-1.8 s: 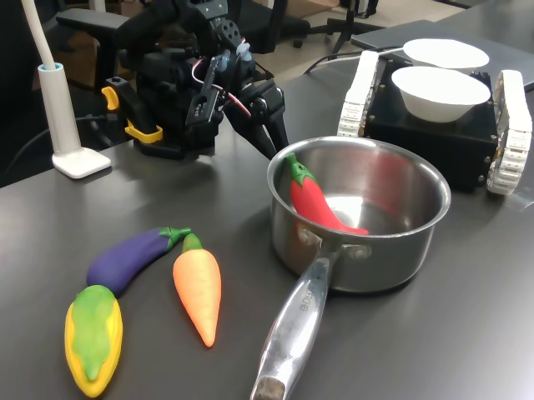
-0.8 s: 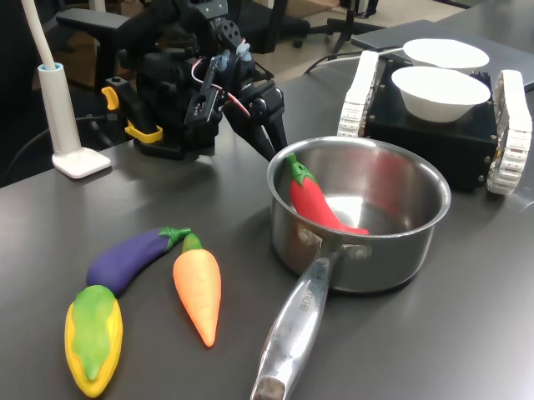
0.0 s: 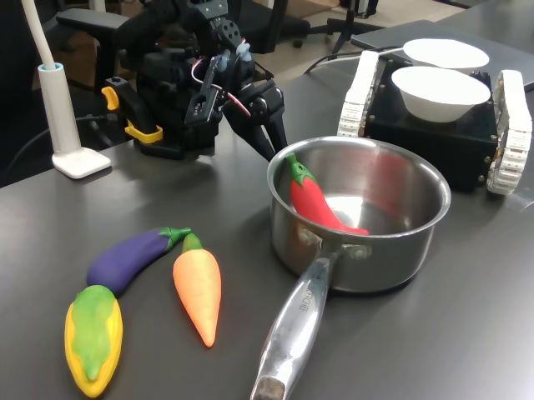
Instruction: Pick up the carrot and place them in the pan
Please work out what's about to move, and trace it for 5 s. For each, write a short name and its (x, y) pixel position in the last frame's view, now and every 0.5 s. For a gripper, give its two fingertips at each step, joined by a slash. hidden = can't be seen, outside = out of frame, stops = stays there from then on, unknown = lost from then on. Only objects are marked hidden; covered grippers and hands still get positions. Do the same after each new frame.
black robot gripper: (278, 166)/(285, 162) (277, 166)/(284, 162) (279, 148)/(285, 146) (279, 123)/(283, 121) (278, 98)/(282, 96) (274, 65)/(280, 62) (270, 38)/(276, 35) (253, 41)/(260, 38) (228, 58)/(234, 57) (203, 76)/(209, 76) (184, 130)/(190, 129)

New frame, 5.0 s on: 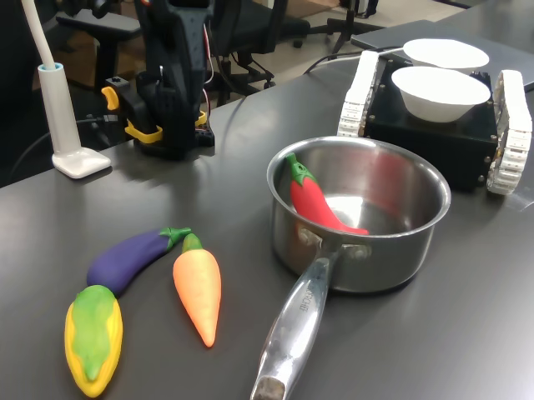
orange toy carrot: (198, 286) (198, 286) (198, 286) (198, 286) (198, 286) (198, 286) (196, 288) (194, 290) (193, 290) (189, 288) (166, 276)
black robot gripper: (184, 130)/(190, 129) (178, 156)/(184, 155) (162, 182)/(184, 176) (163, 209)/(196, 203) (164, 236)/(209, 231) (167, 261)/(218, 256) (175, 268)/(227, 265) (178, 274)/(229, 275) (177, 284)/(223, 288) (178, 281)/(208, 289) (162, 268)/(179, 277)

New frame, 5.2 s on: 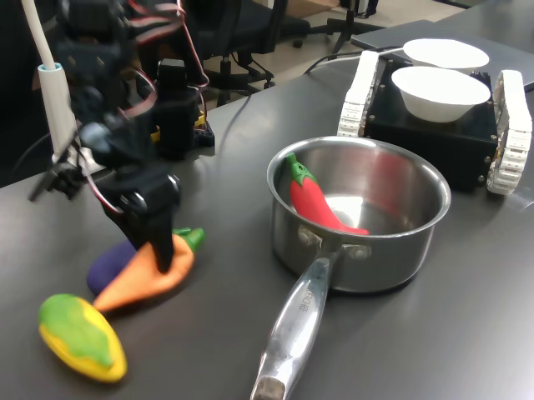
orange toy carrot: (153, 269) (137, 205) (152, 128) (197, 72) (288, 47) (338, 95) (346, 148) (357, 160) (378, 202) (382, 221) (385, 237)
black robot gripper: (150, 262)/(164, 272) (135, 197)/(147, 208) (148, 119)/(161, 129) (191, 63)/(207, 71) (282, 40)/(299, 46) (329, 88)/(348, 94) (339, 140)/(357, 147) (345, 152)/(374, 156) (352, 159)/(390, 139) (348, 133)/(386, 99) (341, 102)/(373, 65)

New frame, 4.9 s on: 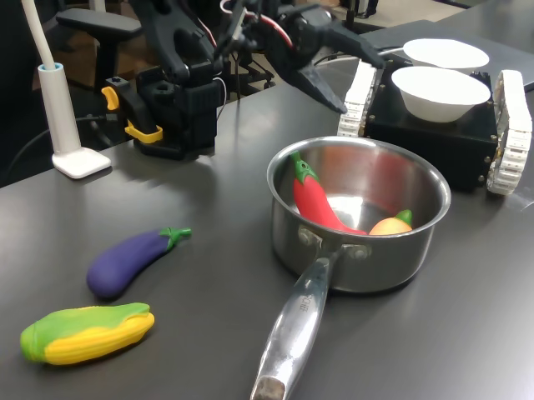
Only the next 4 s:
black robot gripper: (345, 112)/(383, 67) (331, 90)/(351, 66) (319, 85)/(333, 69) (307, 80)/(314, 73) (299, 101)/(304, 99) (295, 152)/(301, 149) (292, 169)/(298, 165) stops

